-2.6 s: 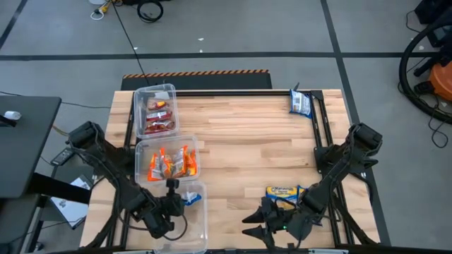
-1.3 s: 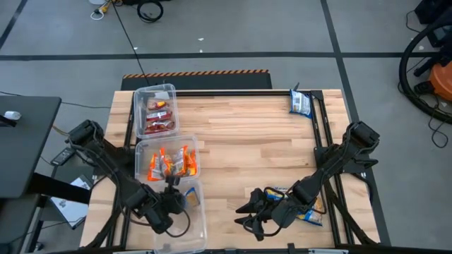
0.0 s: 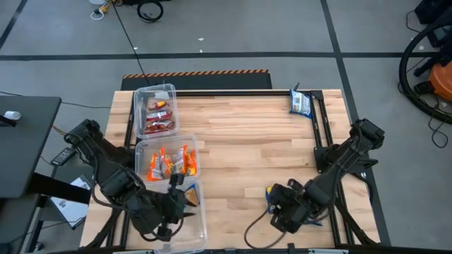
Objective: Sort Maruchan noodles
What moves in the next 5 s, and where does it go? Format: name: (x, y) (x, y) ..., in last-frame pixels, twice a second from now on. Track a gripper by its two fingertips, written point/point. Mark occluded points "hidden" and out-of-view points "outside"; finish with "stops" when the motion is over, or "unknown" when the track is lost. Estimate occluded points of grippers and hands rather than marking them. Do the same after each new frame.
blue and yellow noodle packet: (283, 200) (283, 200) (283, 200) (283, 200) (280, 200) (253, 186) (249, 162) (247, 152) (246, 152) (244, 152) (218, 177)
robot's left gripper: (196, 206)/(195, 213) (200, 198)/(200, 205) (210, 174)/(210, 181) (218, 161)/(219, 167) (223, 161)/(224, 168) (208, 154)/(211, 160) (231, 142)/(238, 155) (243, 143)/(251, 156) (248, 147)/(249, 151) (244, 152)/(244, 152) (203, 196)/(202, 197)
robot's right gripper: (273, 210)/(277, 201) (274, 204)/(272, 194) (274, 205)/(269, 197) (277, 205)/(270, 200) (269, 202)/(269, 202) (253, 187)/(252, 186) (252, 148)/(252, 148) (248, 145)/(248, 144) (244, 149)/(245, 147) (247, 156)/(247, 142) (265, 167)/(260, 151)

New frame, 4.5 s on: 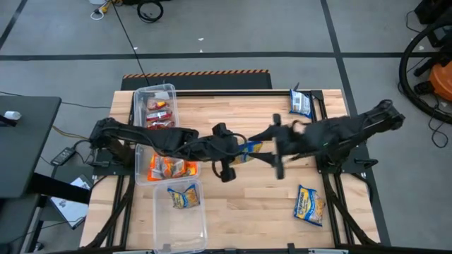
blue and yellow noodle packet: (244, 152) (218, 177) (193, 201) (183, 207) stops
blue and yellow noodle packet: (309, 205) (309, 205) (309, 205) (309, 205) (309, 205) hidden (309, 205) (309, 205) (307, 206) (292, 196) (275, 186)
robot's left gripper: (244, 152)/(244, 152) (203, 196)/(202, 197) (182, 214)/(182, 214) (186, 211)/(187, 211) (185, 203)/(185, 207) (178, 200)/(179, 207) (179, 193)/(180, 201) (197, 196)/(198, 206) (197, 200)/(198, 209) (198, 197)/(199, 207) (199, 193)/(200, 202)
robot's right gripper: (247, 156)/(247, 142) (265, 167)/(260, 151) (237, 193)/(234, 177) (224, 223)/(224, 210) (241, 221)/(244, 210) (294, 201)/(301, 194) (317, 224)/(325, 217) (319, 226)/(328, 221) (318, 226)/(325, 221) (298, 220)/(303, 217) (283, 208)/(283, 207)

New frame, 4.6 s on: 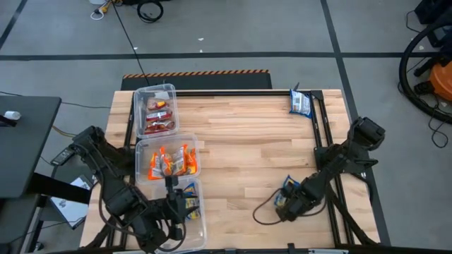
blue and yellow noodle packet: (289, 193) (272, 184) (251, 155) (244, 146) (240, 141) (231, 150) (213, 173) (195, 195) (179, 216) stops
robot's left gripper: (198, 196)/(199, 206) (200, 191)/(201, 200) (211, 163)/(218, 174) (222, 144)/(230, 159) (225, 138)/(235, 156) (229, 141)/(234, 151) (228, 144)/(229, 146) (188, 181)/(188, 184) (171, 226)/(170, 229) (184, 227)/(184, 229) (178, 210)/(179, 215)
robot's right gripper: (293, 215)/(298, 213) (277, 208)/(277, 208) (240, 171)/(240, 171) (226, 159)/(226, 158) (224, 154)/(225, 154) (224, 154)/(224, 153) (221, 165)/(226, 154) (251, 204)/(251, 186) (248, 212)/(250, 196) (255, 236)/(256, 220) (256, 235)/(257, 219)

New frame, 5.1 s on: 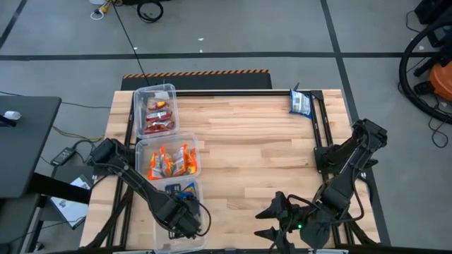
blue and yellow noodle packet: (301, 104) (301, 104) (301, 104) (301, 104) (301, 104) (301, 104) (292, 104) (256, 111) (254, 135) (262, 164) (264, 173)
robot's left gripper: (177, 208)/(178, 214) (174, 200)/(175, 207) (198, 169)/(199, 177) (201, 133)/(203, 141) (207, 113)/(208, 121) (207, 102)/(209, 109) (197, 97)/(199, 105) (193, 102)/(195, 110) (219, 137)/(215, 152) (252, 159)/(244, 175) (257, 155)/(252, 171)
robot's right gripper: (255, 233)/(256, 218) (253, 213)/(257, 200) (272, 131)/(283, 126) (287, 106)/(298, 107) (289, 110)/(300, 114) (290, 110)/(298, 115) (283, 105)/(283, 105) (255, 103)/(255, 103) (262, 165)/(262, 164) (277, 180)/(276, 180) (278, 179)/(278, 179)

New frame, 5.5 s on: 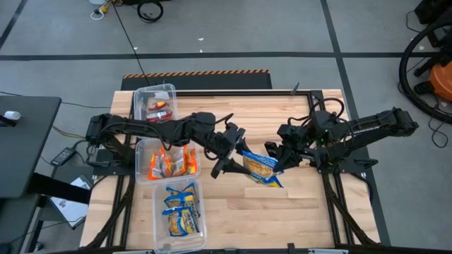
blue and yellow noodle packet: (261, 169) (231, 179) (201, 190) (176, 201) (170, 214) (175, 223) (178, 228) (181, 234) stops
robot's left gripper: (256, 164)/(249, 177) (251, 165)/(247, 171) (226, 160)/(223, 166) (168, 197)/(168, 203) (168, 209)/(170, 216) (174, 222)/(174, 228) (185, 229)/(184, 238) (194, 227)/(195, 238) (193, 233)/(193, 234) (198, 230)/(199, 232) (187, 217)/(188, 224)
robot's right gripper: (270, 168)/(270, 168) (269, 161)/(264, 159) (271, 166)/(261, 164) (257, 161)/(256, 156) (256, 158)/(255, 153) (259, 168)/(258, 162) (260, 168)/(259, 162) (263, 172)/(261, 166) (264, 176)/(262, 169) stops

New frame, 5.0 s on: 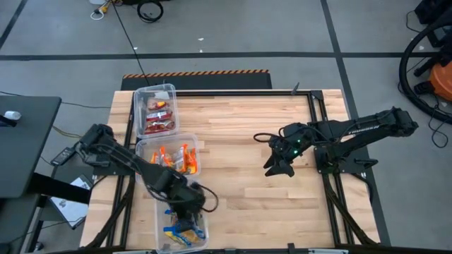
blue and yellow noodle packet: hidden (183, 195) (162, 195) (162, 195) (161, 195) (162, 195) (180, 203) (186, 198) (175, 196) (157, 196) (154, 197)
blue and yellow noodle packet: (184, 207) (184, 207) (170, 205) (170, 205) (170, 205) (171, 205) (182, 213) (184, 209) (172, 207) (156, 208) (153, 209)
blue and yellow noodle packet: (183, 220) (182, 220) (175, 217) (175, 217) (175, 217) (176, 217) (182, 226) (180, 219) (168, 217) (153, 219) (150, 220)
blue and yellow noodle packet: (184, 235) (184, 234) (177, 229) (178, 229) (179, 229) (182, 229) (185, 240) (180, 236) (165, 234) (151, 233) (148, 232)
clear plastic bin: (182, 216) (180, 216) (166, 214) (167, 215) (167, 215) (169, 215) (179, 222) (180, 217) (166, 215) (148, 215) (145, 216)
robot's left gripper: (187, 217)/(188, 224) (161, 210)/(162, 217) (140, 203)/(139, 210) (147, 209)/(151, 216) (137, 235)/(151, 238) (141, 235)/(155, 237) (151, 236)/(157, 237) (157, 225)/(160, 225) (135, 218)/(139, 219) (117, 222)/(124, 223) (131, 208)/(142, 210)
robot's right gripper: (266, 176)/(264, 169) (266, 175)/(265, 168) (267, 176)/(266, 169) (266, 176)/(266, 168) (266, 175)/(265, 167) (267, 176)/(266, 169) (267, 176)/(266, 169) (267, 176)/(266, 169) (267, 179)/(266, 171) (261, 174)/(260, 165) (229, 168)/(230, 156)

